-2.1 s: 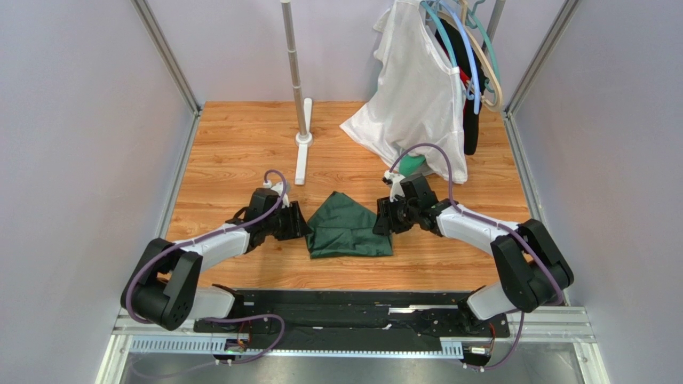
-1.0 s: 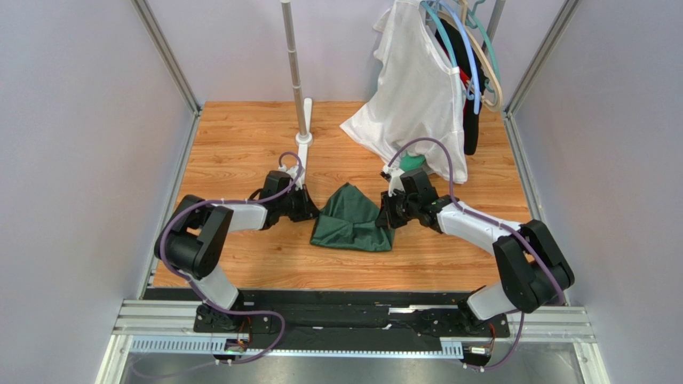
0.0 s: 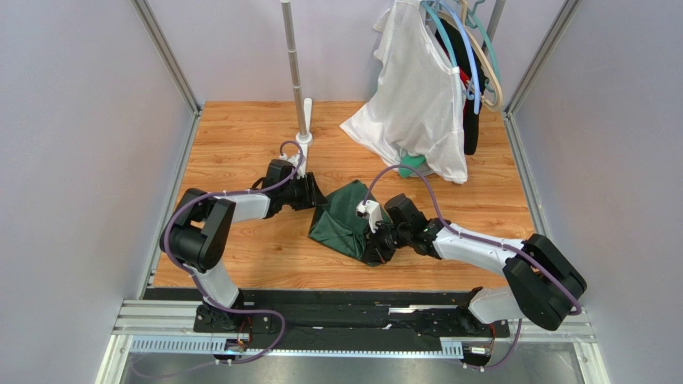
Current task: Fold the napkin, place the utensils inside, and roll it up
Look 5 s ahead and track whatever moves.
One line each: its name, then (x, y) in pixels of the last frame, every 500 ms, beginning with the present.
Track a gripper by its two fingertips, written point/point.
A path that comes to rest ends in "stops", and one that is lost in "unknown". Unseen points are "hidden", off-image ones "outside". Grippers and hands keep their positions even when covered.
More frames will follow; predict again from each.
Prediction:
dark green cloth napkin: (349, 222) (348, 227) (346, 237) (346, 237) (347, 237) (348, 235) (347, 233) (347, 234) (347, 241) stops
robot's left gripper: (316, 204)/(327, 201) (304, 197)/(319, 195) (299, 205)/(315, 204) (300, 218)/(315, 217) (300, 222)/(316, 220) (300, 223)/(316, 221) (301, 223)/(317, 221) (302, 222)/(318, 221) (304, 221)/(319, 220) (304, 221)/(320, 220) (312, 220)/(321, 220)
robot's right gripper: (362, 260)/(362, 260) (360, 276)/(360, 275) (356, 301)/(363, 286) (351, 260)/(364, 251) (337, 277)/(347, 261) (340, 273)/(347, 258) (344, 268)/(346, 265) (346, 273)/(347, 270) (340, 285)/(349, 267) (357, 253)/(374, 243) (384, 248)/(399, 248)

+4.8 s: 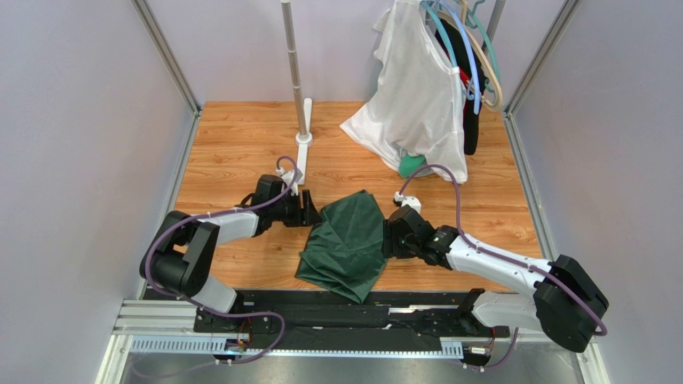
dark green cloth napkin: (345, 245) (345, 245) (349, 220) (350, 213) stops
robot's left gripper: (309, 221)/(322, 220) (317, 222)/(317, 222) (322, 201)/(322, 201) (308, 190)/(326, 188) (303, 216)/(318, 214) (304, 219)/(318, 216) (307, 233)/(318, 231) (315, 234)/(319, 234) (316, 240)/(316, 240) (305, 242)/(318, 240) (313, 243)/(322, 242)
robot's right gripper: (383, 250)/(398, 249) (388, 247)/(391, 247) (389, 221)/(389, 221) (371, 209)/(382, 208) (358, 237)/(367, 235) (365, 247)/(371, 245) stops

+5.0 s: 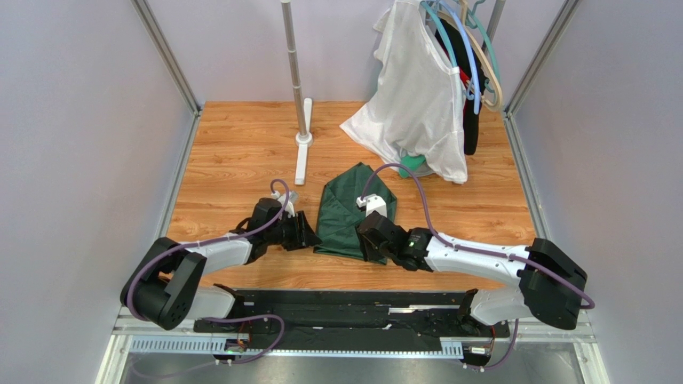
robot's left gripper: (314, 244)/(321, 242) (318, 246)/(318, 246) (317, 245)/(317, 245) (318, 249)/(318, 249) (312, 249)/(321, 242) (296, 242)/(309, 236) (297, 221)/(310, 226) (312, 229)/(324, 239) (320, 239)/(332, 252) (325, 243)/(337, 256) (327, 247)/(333, 254)
robot's right gripper: (362, 249)/(372, 245) (345, 262)/(355, 251) (330, 271)/(337, 258) (328, 262)/(334, 250) (329, 258)/(329, 258) (330, 255)/(330, 255) (330, 245)/(330, 245) (336, 255)/(336, 255) stops

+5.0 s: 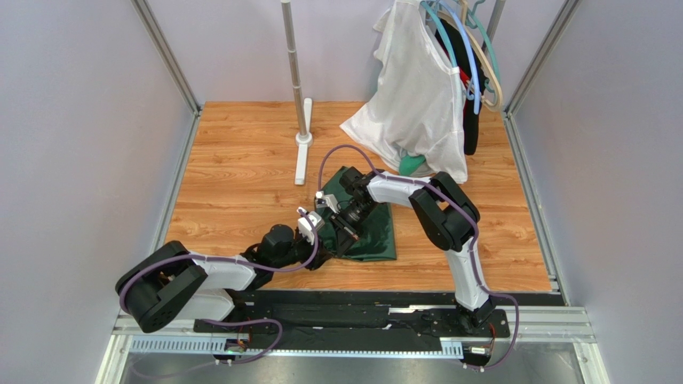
dark green cloth napkin: (355, 218) (355, 217) (351, 217) (349, 216) (346, 215) (345, 216) (345, 219) (347, 224) stops
robot's left gripper: (327, 248)/(333, 254) (329, 249)/(329, 249) (323, 247)/(323, 247) (320, 249)/(320, 249) (316, 246)/(316, 246) (314, 246)/(314, 246) (311, 240)/(311, 240) (305, 237)/(305, 237) (306, 233)/(306, 233) (292, 220)/(303, 220) (312, 243)/(317, 246)
robot's right gripper: (339, 255)/(339, 255) (340, 253)/(342, 250) (355, 242)/(363, 231) (351, 257)/(361, 240) (354, 263)/(362, 246) (360, 257)/(367, 246) (356, 257)/(356, 257) (348, 266)/(348, 266) stops

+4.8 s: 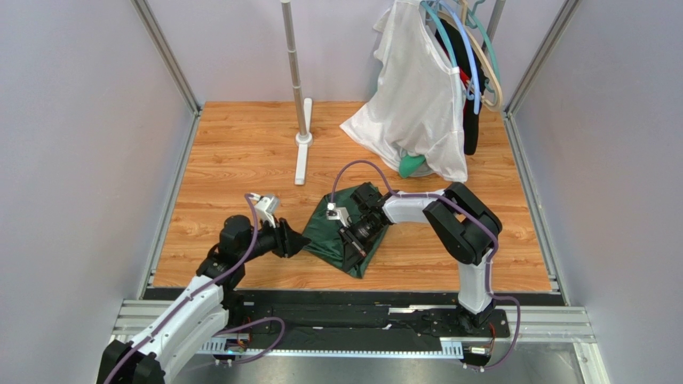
dark green cloth napkin: (347, 228) (348, 226) (349, 226) (350, 226) (349, 220) (349, 214) stops
robot's left gripper: (303, 236)/(311, 239) (319, 257)/(324, 260) (322, 248)/(327, 251) (322, 246)/(327, 248) (326, 242)/(330, 244) (328, 241)/(333, 242) (328, 241)/(333, 243) (328, 241)/(333, 243) (329, 243)/(333, 244) (318, 234)/(329, 238) (304, 235)/(315, 237)
robot's right gripper: (345, 269)/(345, 269) (346, 268)/(346, 268) (346, 268)/(346, 268) (344, 268)/(347, 266) (348, 260)/(358, 252) (367, 245)/(382, 239) (365, 259)/(379, 253) (368, 258)/(379, 255) (372, 255)/(375, 254) stops

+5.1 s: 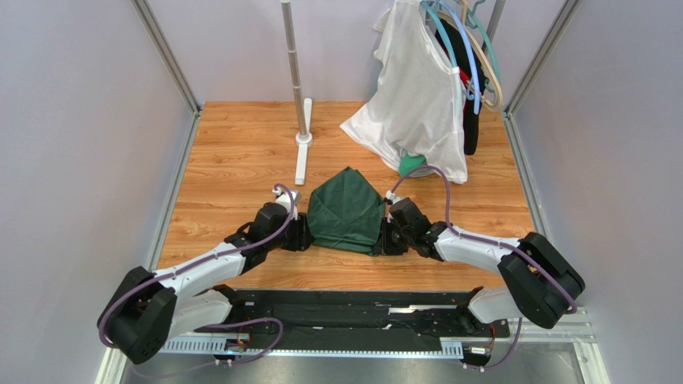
dark green cloth napkin: (347, 212) (347, 212) (347, 212) (347, 212) (346, 213) (348, 213) (354, 213) (360, 213) stops
robot's left gripper: (303, 237)/(314, 238) (300, 240)/(313, 240) (297, 236)/(311, 235) (305, 232)/(315, 231) (309, 236)/(309, 236) (312, 233)/(312, 233) (322, 230)/(322, 230) (327, 230)/(327, 230) stops
robot's right gripper: (375, 251)/(375, 251) (374, 251)/(374, 251) (374, 251)/(374, 251) (374, 251)/(374, 251) (374, 251)/(374, 251) (376, 252)/(376, 252) (374, 254)/(385, 254) (362, 235)/(378, 223) (346, 261)/(354, 245) (351, 258)/(358, 242) (352, 247)/(353, 245)

